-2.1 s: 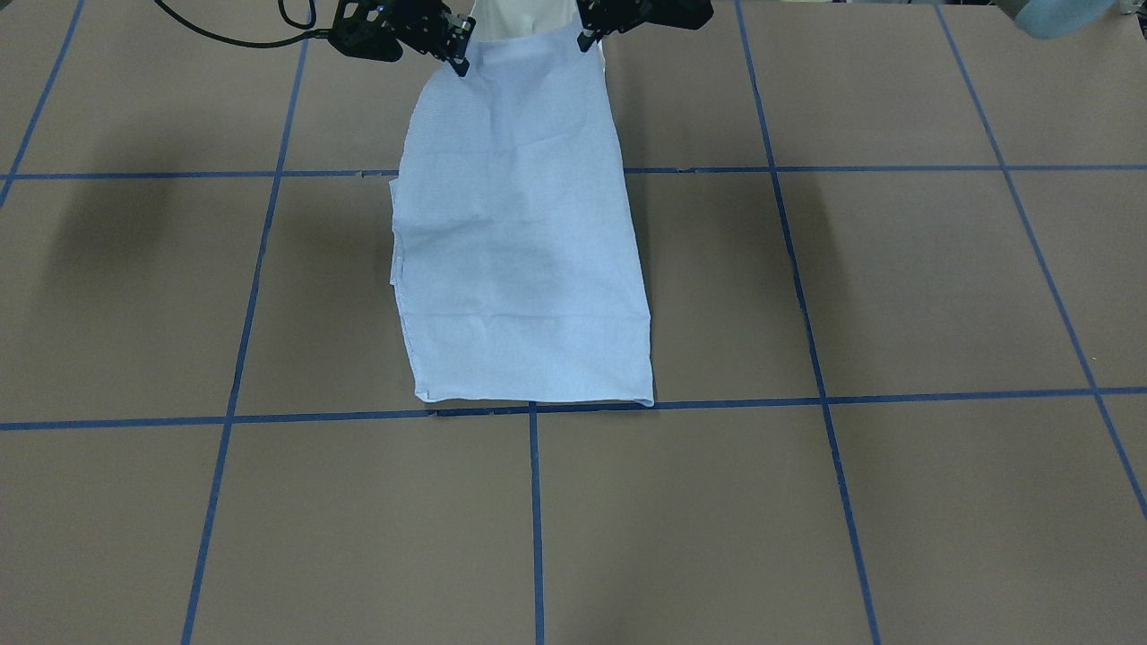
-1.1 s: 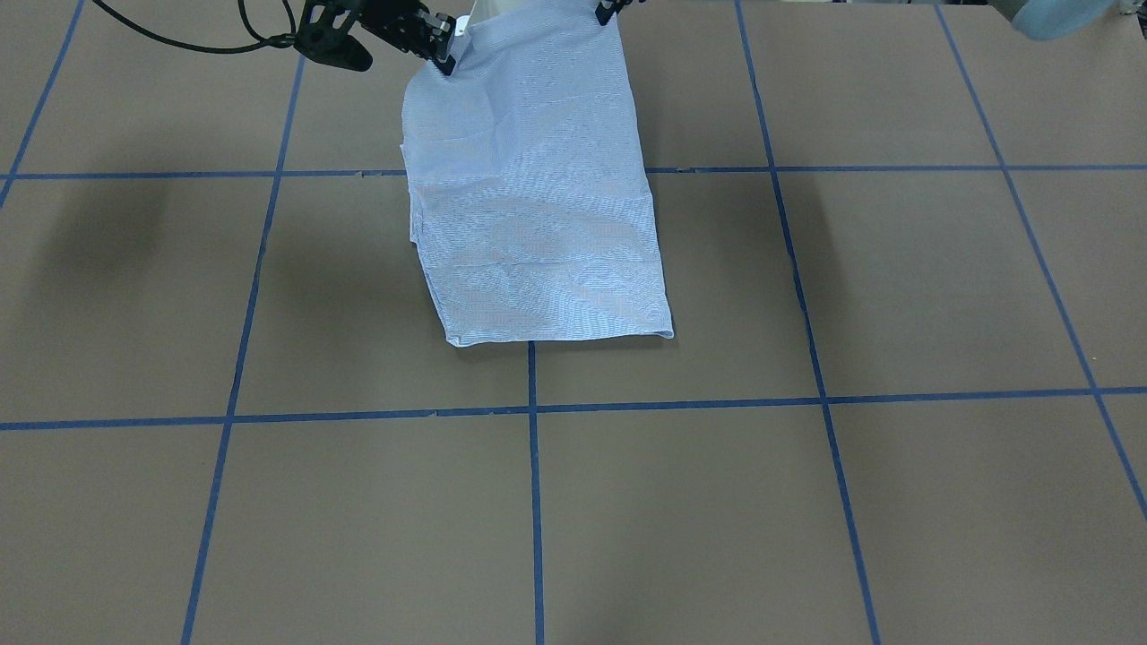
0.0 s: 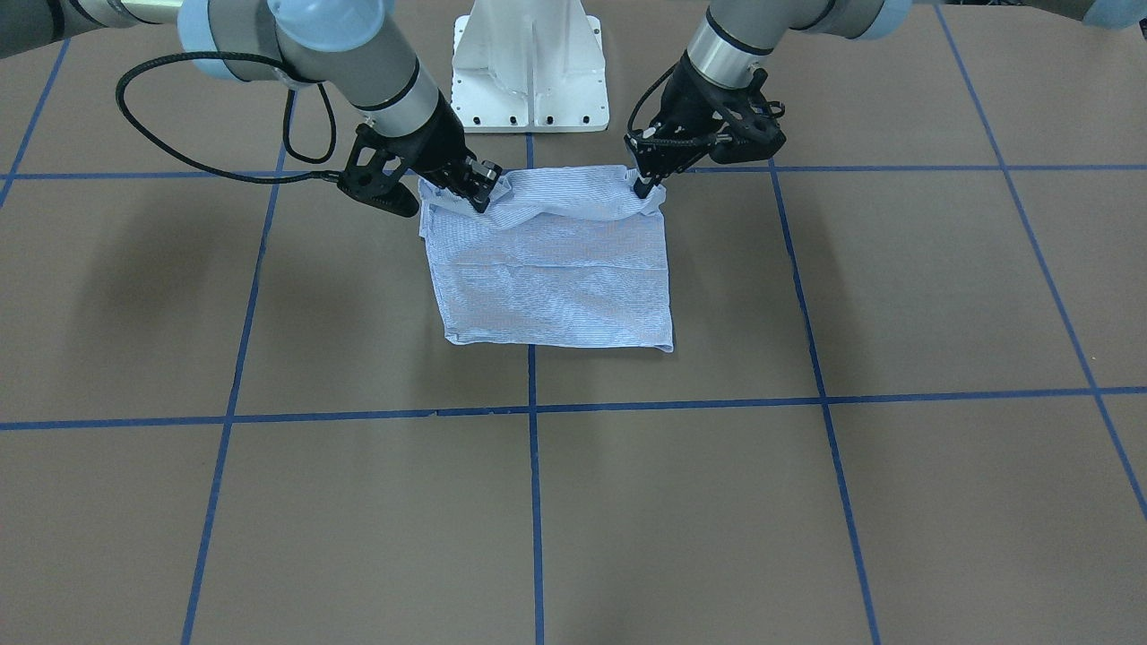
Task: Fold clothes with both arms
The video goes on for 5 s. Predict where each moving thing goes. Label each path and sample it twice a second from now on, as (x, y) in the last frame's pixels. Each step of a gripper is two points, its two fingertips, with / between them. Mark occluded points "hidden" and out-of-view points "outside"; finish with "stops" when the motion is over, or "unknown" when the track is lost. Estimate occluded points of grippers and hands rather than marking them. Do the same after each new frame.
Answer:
robot's left gripper: (639, 194)/(639, 195) (654, 238)/(654, 238) (655, 268)/(655, 268) (652, 287)/(651, 288) (695, 296)/(659, 305) (746, 303)/(695, 315) (767, 305)/(716, 317) (767, 305)/(716, 317) (771, 306)/(719, 317) (870, 333)/(809, 336) (1111, 355)/(1028, 348)
robot's right gripper: (482, 206)/(479, 205) (495, 246)/(492, 245) (497, 287)/(494, 285) (501, 299)/(498, 298) (508, 315)/(471, 302) (533, 295)/(474, 282) (552, 290)/(491, 293) (533, 343)/(470, 351) (505, 385)/(438, 395) (399, 422)/(317, 431) (152, 430)/(52, 448)

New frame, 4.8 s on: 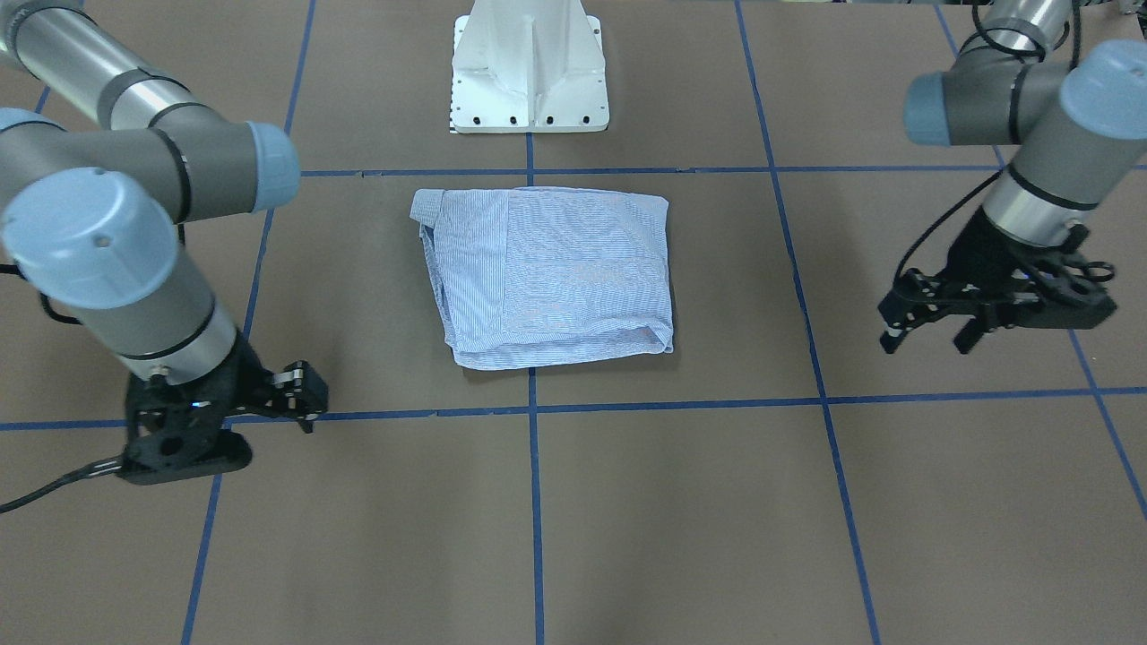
robot's left gripper: (1013, 356)/(939, 353) outside/(1145, 322) outside outside outside stops
robot's right gripper: (257, 433)/(163, 449) outside outside outside outside outside outside outside outside stops

